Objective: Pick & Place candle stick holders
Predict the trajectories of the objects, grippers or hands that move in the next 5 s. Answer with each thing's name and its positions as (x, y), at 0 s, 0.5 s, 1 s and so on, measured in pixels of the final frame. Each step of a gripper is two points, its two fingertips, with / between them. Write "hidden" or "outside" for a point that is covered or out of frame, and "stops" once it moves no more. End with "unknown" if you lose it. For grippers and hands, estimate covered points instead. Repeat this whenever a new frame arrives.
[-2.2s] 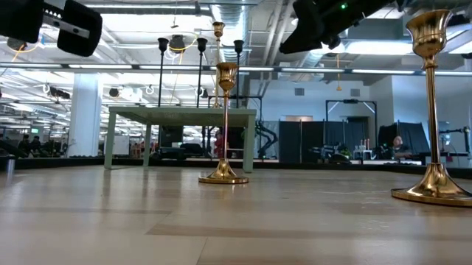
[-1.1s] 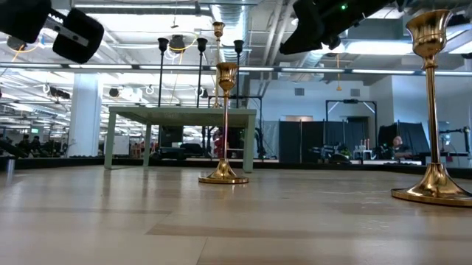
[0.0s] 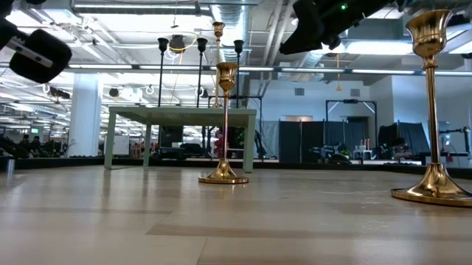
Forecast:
tall gold candlestick holder: hidden hidden hidden hidden (4, 191) (82, 76) (143, 46) (163, 45) (173, 50) (175, 55) (174, 61)
robot's left gripper: outside outside outside outside outside (89, 58)/(87, 57) (146, 36)/(145, 35) (169, 30)/(169, 30) (180, 62)/(180, 62) (175, 69)/(175, 69) (173, 74)/(174, 74)
robot's right gripper: (280, 52)/(283, 53) (280, 51)/(283, 53) (280, 51)/(283, 53) (280, 51)/(283, 53) (280, 51)/(283, 53) (282, 56)/(285, 57) (289, 70)/(292, 71) (290, 72)/(292, 73) (293, 76)/(295, 76) stops

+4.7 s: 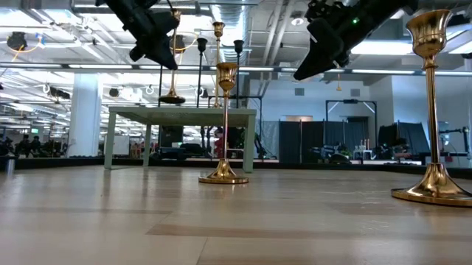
robot's left gripper: (174, 70)/(174, 69) (174, 78)/(175, 78) (175, 83)/(175, 83) (175, 83)/(175, 83) (173, 83)/(176, 82) (173, 75)/(178, 72) (172, 76)/(179, 71) (169, 68)/(177, 60) (175, 39)/(177, 21) (184, 23)/outside (180, 8)/outside
robot's right gripper: (295, 78)/(297, 79) (295, 78)/(297, 79) (295, 78)/(297, 79) (295, 78)/(297, 79) (295, 78)/(297, 79) (295, 78)/(297, 79) (297, 81)/(299, 81) (299, 82)/(301, 83) (303, 84)/(305, 85) (306, 74)/(306, 75) (315, 63)/(313, 64)

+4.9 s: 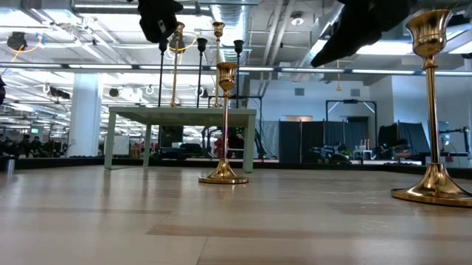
short gold candlestick holder: (225, 124) (225, 124) (225, 124) (225, 124) (225, 124) (225, 124) (225, 124) (225, 124) (225, 124) (225, 124) (219, 112)
robot's left gripper: (179, 9)/outside outside (173, 24)/(162, 14) (169, 56)/(157, 48) (176, 76)/(167, 70) (206, 112)/(202, 109) (218, 121)/(214, 116) (228, 118)/(226, 113) (228, 117)/(227, 114) (228, 116)/(228, 114) (228, 113)/(228, 113)
robot's right gripper: (314, 64)/(312, 65) (314, 62)/(312, 63) (313, 61)/(312, 63) (311, 58)/(309, 60) (309, 56)/(308, 58) stops

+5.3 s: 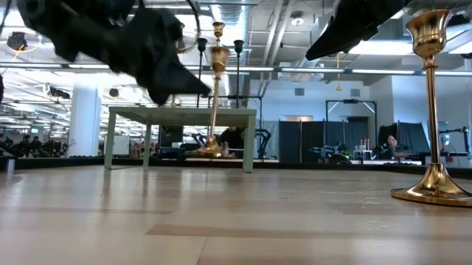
short gold candlestick holder: (215, 103) (211, 123) (212, 126) (212, 126) (212, 126) (212, 126) (203, 118) (175, 86) (154, 54) (149, 56) (145, 59)
robot's left gripper: (210, 91)/(210, 91) (169, 44)/(169, 44) (190, 113)/(189, 112) (208, 134)/(207, 131) (217, 120)/(219, 115) (219, 115)/(220, 112) (219, 111)/(219, 110) (182, 61)/(182, 60) (164, 24)/(164, 24) (153, 31)/(154, 31) (150, 51)/(150, 51)

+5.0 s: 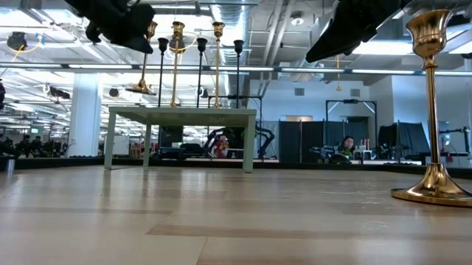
short gold candlestick holder: (145, 59) (143, 73) stops
robot's left gripper: (150, 51)/(150, 51) (149, 68)/(150, 68) (146, 80)/(147, 80) (142, 82)/(146, 82) (139, 81)/(150, 81) (140, 82)/(156, 81) (141, 76)/(154, 72) (126, 83)/(137, 71) (121, 67)/(118, 35) (115, 32)/outside (122, 44)/(97, 1)

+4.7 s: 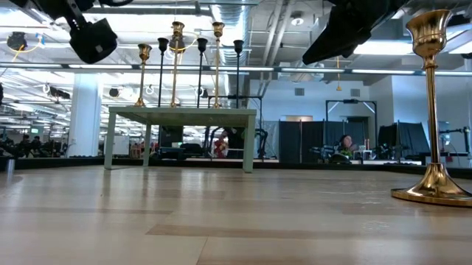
robot's left gripper: (114, 36)/outside outside outside outside outside outside stops
robot's right gripper: (304, 60)/(304, 62) (304, 59)/(304, 62) (305, 60)/(305, 62) (319, 72)/(318, 74) (328, 55)/(327, 58) (317, 57)/(317, 60) (347, 49)/(346, 50) (409, 82)/(408, 83) (407, 118)/(406, 119) (429, 114)/(428, 115) (455, 132)/(455, 132)

